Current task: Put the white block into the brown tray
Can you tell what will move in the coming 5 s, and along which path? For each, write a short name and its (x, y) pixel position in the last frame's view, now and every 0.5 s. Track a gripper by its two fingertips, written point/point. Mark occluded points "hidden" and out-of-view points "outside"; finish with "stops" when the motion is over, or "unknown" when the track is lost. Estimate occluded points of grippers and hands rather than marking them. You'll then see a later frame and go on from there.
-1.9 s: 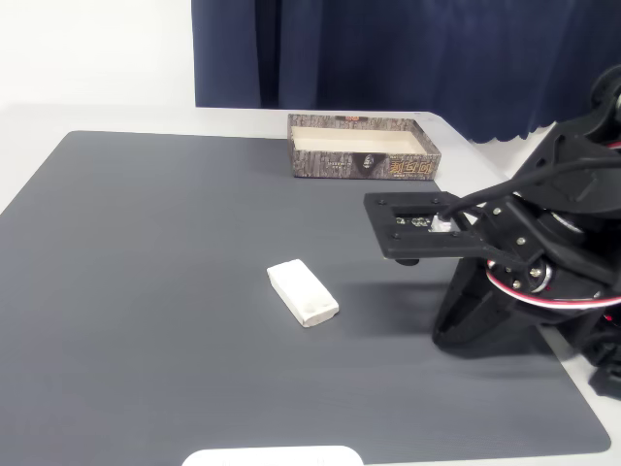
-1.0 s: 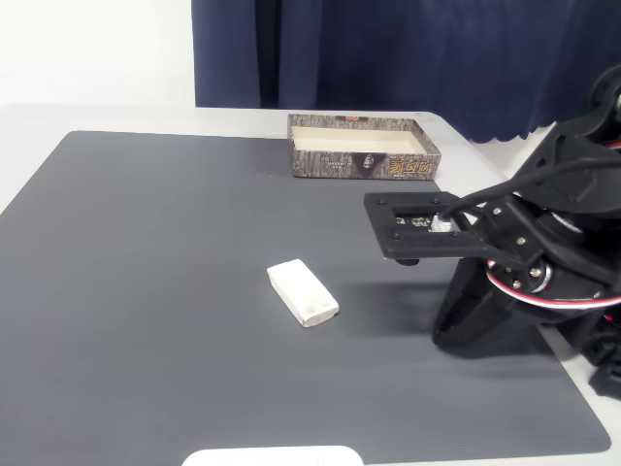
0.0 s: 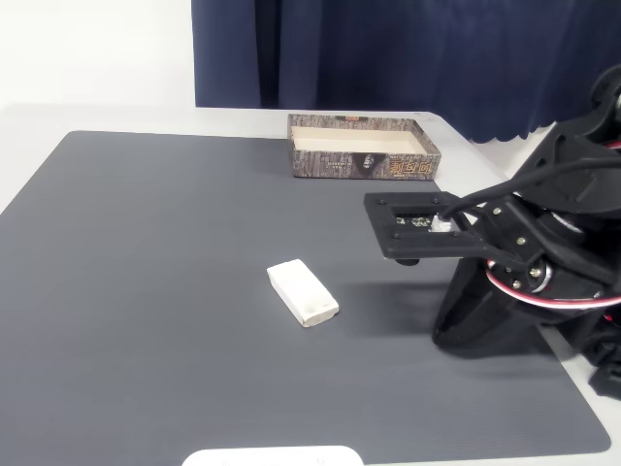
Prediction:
gripper: (450, 340)/(451, 341) (429, 329)/(429, 329) (378, 294)/(378, 295) (322, 273)/(321, 273) (309, 267)/(309, 267) (328, 272)/(328, 272) (328, 271)/(325, 271) (334, 269)/(305, 272) (335, 268)/(276, 275) (354, 274)/(293, 290) (335, 282)/(273, 298)

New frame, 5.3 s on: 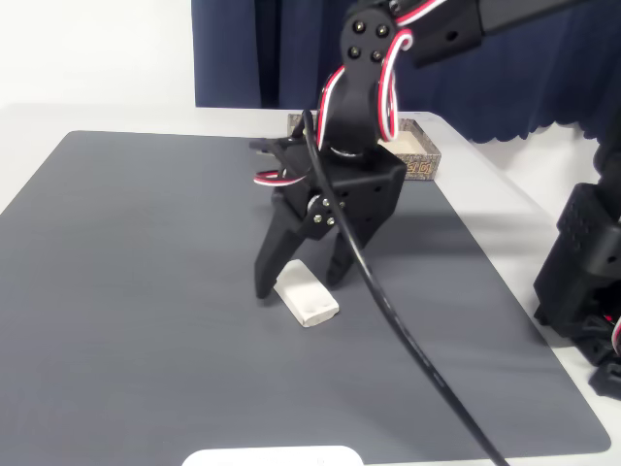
white block: (303, 292) (303, 292) (303, 292) (303, 292) (304, 292) (302, 279) (303, 254) (327, 195) (361, 144) (362, 133) (362, 122)
gripper: (325, 285)/(264, 300) (321, 289)/(267, 302) (316, 292)/(265, 305) (316, 293)/(274, 304) (315, 294)/(282, 304) (315, 293)/(287, 302) (313, 257)/(287, 262) (341, 188)/(318, 188) (366, 141)/(345, 140) (377, 121)/(359, 120) (372, 117)/(358, 121)

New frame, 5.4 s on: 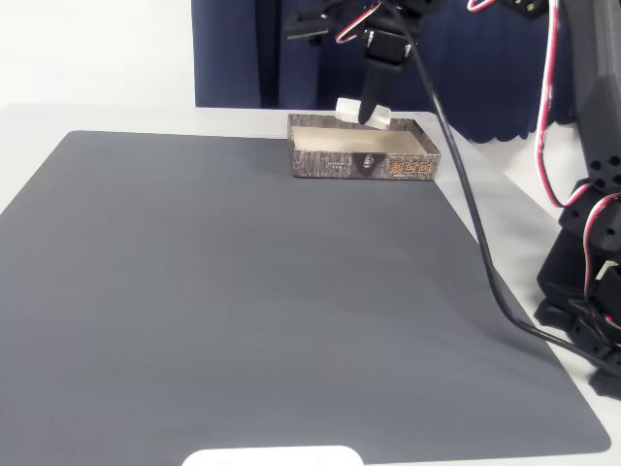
white block: (363, 114) (363, 132) (352, 143) (345, 153) stops
gripper: (364, 113)/(362, 122) (361, 126)/(363, 135) (351, 141)/(351, 151) (346, 138)/(345, 162) (342, 125)/(339, 152) (346, 112)/(340, 135) (340, 103)/(333, 126) (362, 150)/(357, 165) (384, 175)/(384, 175) (397, 259)/(397, 259) (417, 298)/(417, 298)

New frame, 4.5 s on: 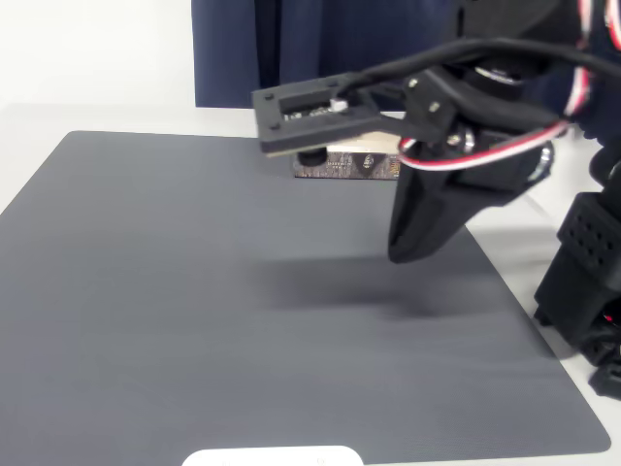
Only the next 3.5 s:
gripper: (397, 259)/(397, 259) (417, 298)/(417, 298) (427, 321)/(427, 321) (430, 335)/(430, 335) (449, 346)/(449, 346) (462, 347)/(462, 347) stops

